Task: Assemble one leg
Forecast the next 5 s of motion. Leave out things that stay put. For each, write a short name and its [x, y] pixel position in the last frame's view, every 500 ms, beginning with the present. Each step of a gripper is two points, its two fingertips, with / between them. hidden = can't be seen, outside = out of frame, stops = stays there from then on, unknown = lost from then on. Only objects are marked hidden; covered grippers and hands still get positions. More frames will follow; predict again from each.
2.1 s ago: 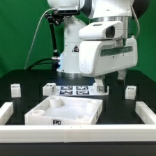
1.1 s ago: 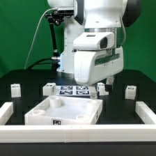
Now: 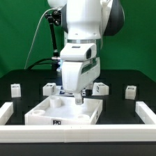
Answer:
white square tabletop: [66, 112] [66, 112] [63, 113] [60, 113] [62, 113] [68, 114] [80, 114] [91, 114] [109, 114] [112, 114] [112, 114]
gripper: [79, 104]/[87, 97] [75, 111]/[83, 103] [78, 108]/[81, 105] [79, 107]/[80, 106] [78, 107]/[79, 106] [82, 107]/[83, 106] [92, 107]/[92, 106] [95, 107]/[95, 106] [114, 106]/[114, 105] [115, 108]/[113, 103] [116, 110]/[112, 101]

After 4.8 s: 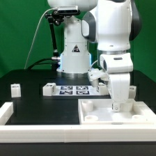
gripper: [116, 110]/[112, 102] [116, 109]/[112, 100] [117, 90]/[118, 84] [112, 90]/[123, 85] [117, 87]/[137, 85] [122, 86]/[142, 86] [118, 86]/[138, 87] [118, 84]/[138, 84] [123, 87]/[142, 88] [122, 90]/[141, 91] [127, 90]/[135, 91]

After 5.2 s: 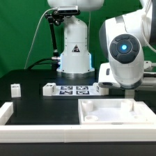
white table leg with marker tags: [130, 92] [132, 81] [130, 76] [127, 73] [124, 71] [126, 73] [127, 76] [130, 79] [136, 87] [140, 93] [142, 98]
gripper: [127, 90]/[135, 91] [128, 83]/[136, 83] [131, 73]/[140, 73] [126, 78]/[135, 77] [119, 71]/[129, 70] [120, 76]/[130, 74] [121, 77]/[131, 75] [131, 79]/[141, 78] [129, 90]/[140, 88] [132, 93]/[143, 92] [136, 98]/[147, 96]

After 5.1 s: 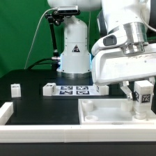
white table leg with marker tags: [143, 99] [140, 103] [140, 105] stops
gripper: [135, 100]/[146, 98] [132, 105]/[143, 103] [133, 106]/[144, 105] [126, 108]/[150, 105] [126, 106]/[151, 103] [130, 99]/outside [130, 103]/[155, 96] [126, 106]/[153, 99] [131, 104]/outside [134, 104]/[153, 100] [136, 103]/[148, 101]

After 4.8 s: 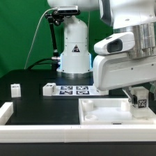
white table leg with marker tags: [139, 105] [139, 105] [139, 106] [140, 107] [141, 107] [142, 107] [142, 107] [137, 106] [137, 107] [138, 107] [140, 108]
gripper: [136, 104]/[149, 101] [134, 104]/[147, 102] [131, 103]/[140, 104] [131, 102]/[136, 105] [126, 101]/[141, 106] [123, 100]/[152, 101] [123, 103]/[153, 101] [131, 103]/[144, 102] [131, 103]/[144, 103] [130, 104]/[141, 105] [134, 102]/[137, 104]

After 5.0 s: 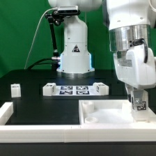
gripper: [134, 102]/[137, 104] [136, 101]/[137, 106] [127, 100]/[147, 105] [126, 101]/[155, 102] [127, 102]/[151, 102] [133, 102]/[146, 102] [134, 102]/[144, 104] [141, 101]/[143, 104] [145, 101]/[141, 105] [141, 101]/[142, 107] [133, 101]/[154, 105]

